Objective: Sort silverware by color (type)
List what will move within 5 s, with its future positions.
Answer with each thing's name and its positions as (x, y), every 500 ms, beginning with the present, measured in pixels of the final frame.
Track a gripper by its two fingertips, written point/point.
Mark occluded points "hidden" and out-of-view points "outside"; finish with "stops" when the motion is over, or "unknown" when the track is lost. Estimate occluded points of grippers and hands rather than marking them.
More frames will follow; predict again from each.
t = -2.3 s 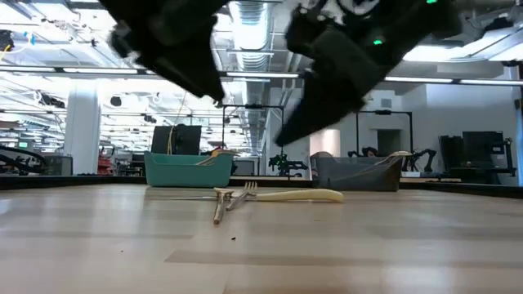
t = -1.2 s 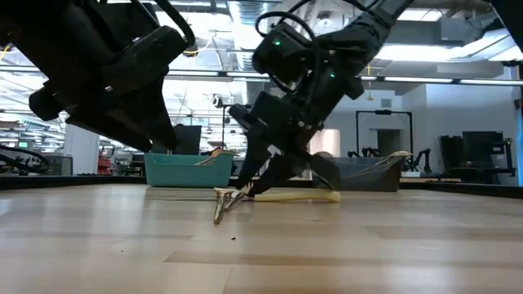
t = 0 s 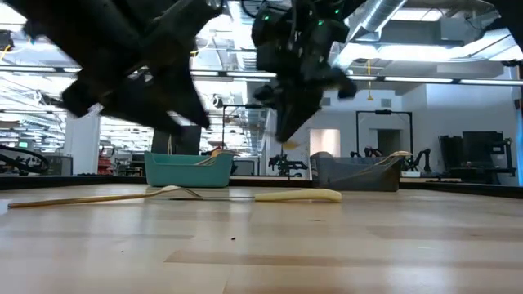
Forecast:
gold fork: (286, 141) (324, 60) (334, 104) (321, 99) (317, 97) (279, 91) (197, 75) (78, 37) (157, 87) (205, 126) (205, 146)
robot's left gripper: (179, 133)/(203, 126) (230, 74)/(253, 67) (290, 26)/(309, 27) (310, 41)/(311, 61) (298, 78)/(296, 89) (291, 98)/(291, 99) (222, 69)/(222, 69) (39, 29)/(39, 29) (149, 97)/(149, 97) (212, 120)/(212, 120) (205, 130)/(206, 131)
robot's right gripper: (281, 144)/(280, 144) (341, 79)/(340, 80) (326, 103)/(325, 105) (323, 102)/(322, 105) (321, 97)/(321, 100) (315, 83)/(313, 90) (301, 33)/(298, 41) (309, 59)/(305, 67) (310, 54)/(307, 62) (313, 100)/(311, 105) (320, 105)/(318, 110)

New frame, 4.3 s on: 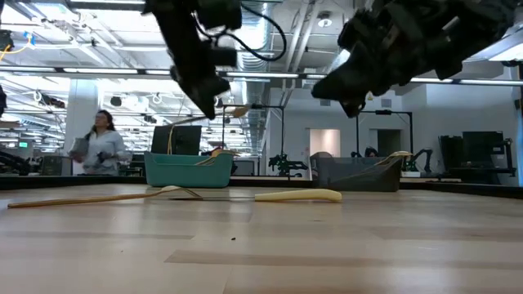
gold fork: (204, 118) (205, 138) (206, 158) stops
gold fork: (105, 198) (105, 198) (105, 198) (105, 198) (105, 198) (105, 198) (105, 198) (107, 196) (136, 183) (173, 167) (209, 151)
robot's left gripper: (209, 118)/(209, 118) (214, 125)/(214, 125) (191, 145)/(193, 147) (186, 146)/(189, 147) (171, 118)/(176, 116) (145, 179)/(152, 179) (154, 186)/(159, 186) (153, 210)/(155, 212) (169, 159)/(169, 159) (223, 136)/(223, 136) (215, 139)/(216, 141)
robot's right gripper: (314, 86)/(312, 92) (316, 105)/(314, 110) (321, 102)/(319, 108) (312, 107)/(312, 112) (315, 73)/(312, 80) (326, 83)/(322, 89) (336, 86)/(331, 92) (338, 86)/(333, 92) (331, 88)/(327, 94) (311, 115)/(311, 119) (311, 119)/(312, 122)

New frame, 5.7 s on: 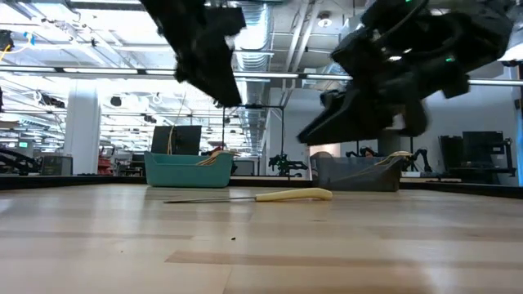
knife with cream handle: (250, 197) (250, 197) (263, 170) (278, 125) (288, 80) (289, 80) (268, 83) (180, 95) hidden hidden (12, 109)
robot's left gripper: (233, 110)/(239, 109) (215, 61)/(225, 54) (213, 65)/(224, 57) (209, 82)/(223, 72) (238, 75)/(255, 61) (258, 59)/(268, 50) (268, 52)/(269, 52) (178, 31)/(178, 31) outside outside outside
robot's right gripper: (307, 141)/(301, 140) (291, 202)/(284, 196) (288, 196)/(287, 196) (297, 128)/(299, 129) (296, 92)/(300, 91) (296, 91)/(301, 89) (296, 92)/(301, 90) (309, 75)/(329, 66) (322, 93)/(338, 86) (323, 95)/(339, 89) (325, 96)/(340, 89)

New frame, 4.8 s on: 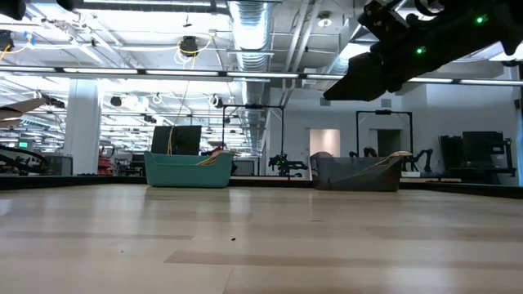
robot's left gripper: outside (150, 53)/(152, 49) (276, 90)/(280, 91) (284, 94)/(285, 91) (214, 59)/(213, 54) (161, 57)/(160, 51) (145, 62)/(143, 57) (144, 72)/(144, 72) (144, 78)/(144, 78) stops
robot's right gripper: (325, 96)/(340, 90) (324, 54)/(325, 64) (375, 48)/(362, 70) (367, 63)/(364, 79) (373, 47)/(371, 68) (391, 36)/(386, 54) (414, 51)/(408, 63) (417, 52)/(414, 57) (423, 47)/(420, 51) (422, 55)/(419, 59) (421, 72)/(418, 75)

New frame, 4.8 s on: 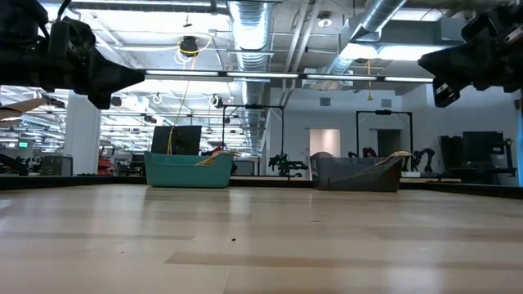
robot's right gripper: (421, 58)/(418, 61) (421, 75)/(418, 78) stops

